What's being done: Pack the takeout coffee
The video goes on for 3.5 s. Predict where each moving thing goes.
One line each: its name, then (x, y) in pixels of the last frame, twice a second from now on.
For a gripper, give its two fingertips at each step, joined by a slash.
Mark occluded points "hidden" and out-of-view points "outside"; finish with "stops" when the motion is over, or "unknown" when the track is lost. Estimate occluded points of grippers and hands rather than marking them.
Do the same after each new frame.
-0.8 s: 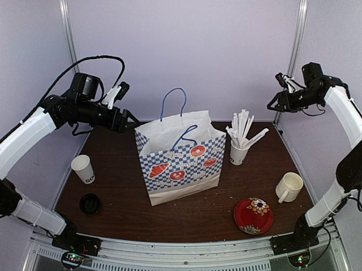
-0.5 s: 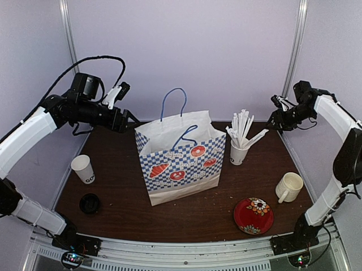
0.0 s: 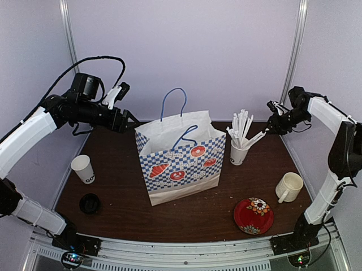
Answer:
white paper-wrapped straw: (252, 142) (254, 137) (266, 115) (260, 95) (218, 106) (175, 139) hidden hidden
robot's left gripper: (127, 120)/(139, 124) (127, 120)/(139, 125) (127, 120)/(140, 125) (127, 118)/(139, 123) (125, 119)/(138, 123) (122, 118)/(134, 123) (120, 119)/(134, 125) (106, 115)/(126, 121)
robot's right gripper: (263, 132)/(267, 133) (266, 129)/(266, 129) (285, 104)/(285, 104) (291, 87)/(291, 87) (247, 95)/(247, 95) (190, 129)/(190, 128) (215, 114)/(219, 107) (264, 108)/(282, 102)

